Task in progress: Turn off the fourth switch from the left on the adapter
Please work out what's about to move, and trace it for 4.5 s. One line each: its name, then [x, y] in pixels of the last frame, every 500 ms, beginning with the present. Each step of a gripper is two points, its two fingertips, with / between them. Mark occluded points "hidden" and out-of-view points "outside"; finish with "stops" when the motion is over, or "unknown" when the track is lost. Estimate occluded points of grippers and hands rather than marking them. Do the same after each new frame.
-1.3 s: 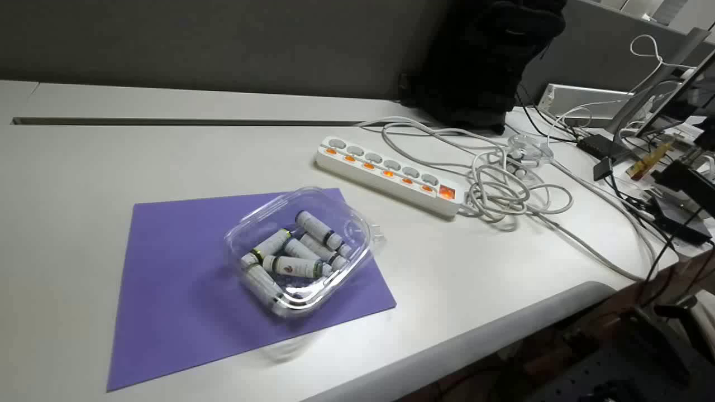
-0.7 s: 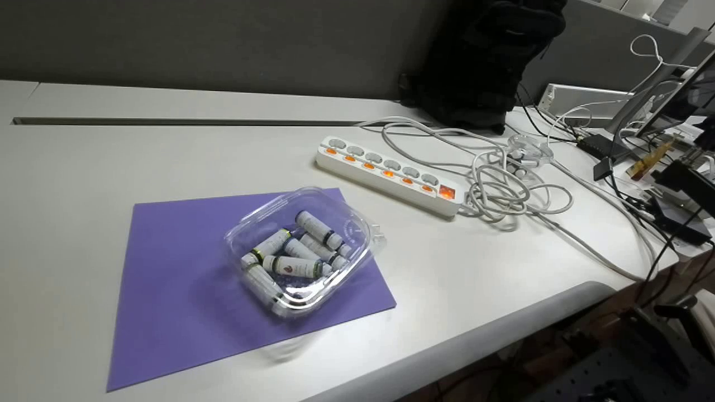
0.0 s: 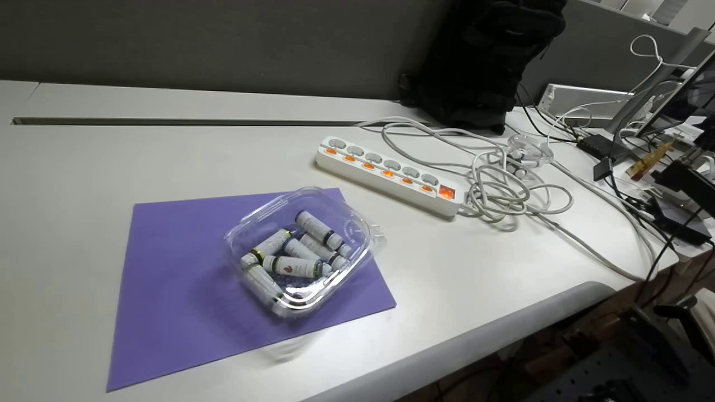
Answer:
black robot gripper: outside outside [433, 83]/[482, 105] [452, 127]/[464, 131] [454, 133]/[458, 134] [467, 140]/[472, 142] [438, 149]/[442, 151] [408, 158]/[411, 159] [390, 165]/[393, 166] [388, 173]/[391, 174]

